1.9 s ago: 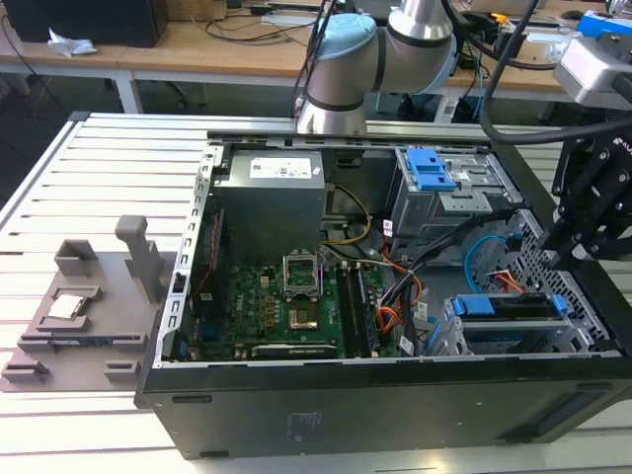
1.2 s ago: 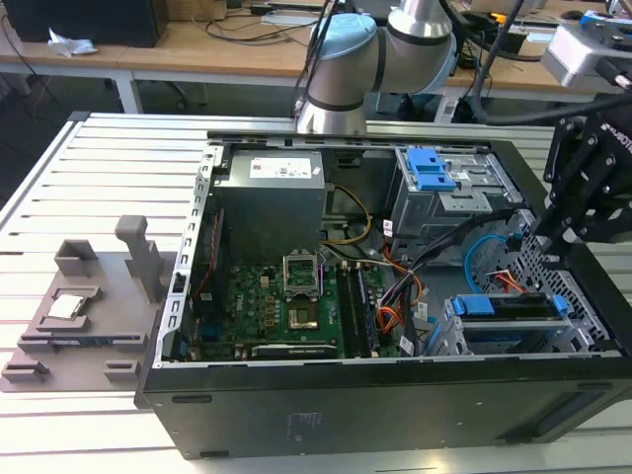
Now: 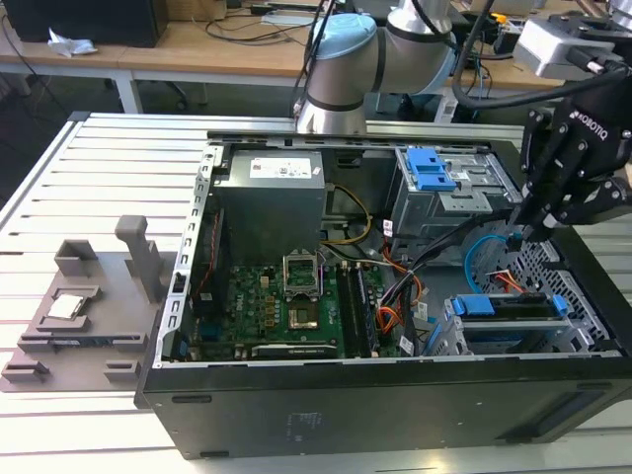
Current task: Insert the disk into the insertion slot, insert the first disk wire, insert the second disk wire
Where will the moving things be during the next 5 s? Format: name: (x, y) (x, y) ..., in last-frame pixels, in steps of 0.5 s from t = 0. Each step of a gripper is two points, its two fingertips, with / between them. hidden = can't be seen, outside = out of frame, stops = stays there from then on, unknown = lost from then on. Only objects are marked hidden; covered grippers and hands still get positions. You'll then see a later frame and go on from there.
gripper: (524, 218)/(534, 233) (517, 226)/(528, 241) (512, 233)/(524, 248) (508, 235)/(521, 249) (513, 240)/(517, 245) (513, 240)/(517, 244) (519, 252)/(523, 257) (521, 258)/(525, 263) stops

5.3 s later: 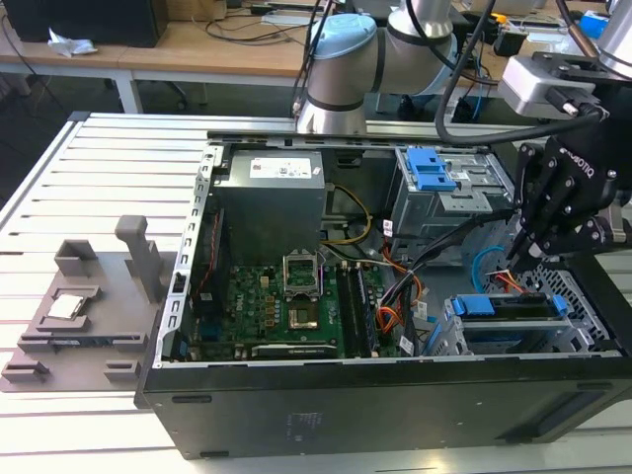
gripper: (516, 259)/(519, 264) (514, 263)/(516, 268) (512, 265)/(514, 270) (510, 268)/(512, 273) (508, 271)/(510, 276) (509, 277)/(512, 282) (512, 281)/(515, 286) (513, 284)/(516, 289) (514, 290)/(516, 295) stops

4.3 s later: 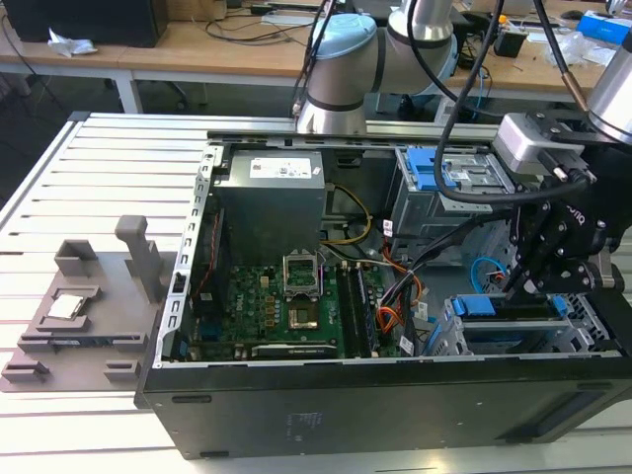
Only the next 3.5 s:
gripper: (513, 291)/(516, 296) (512, 294)/(515, 299) (510, 291)/(516, 303) (514, 286)/(520, 297) (527, 267)/(533, 279) (537, 258)/(537, 259) stops

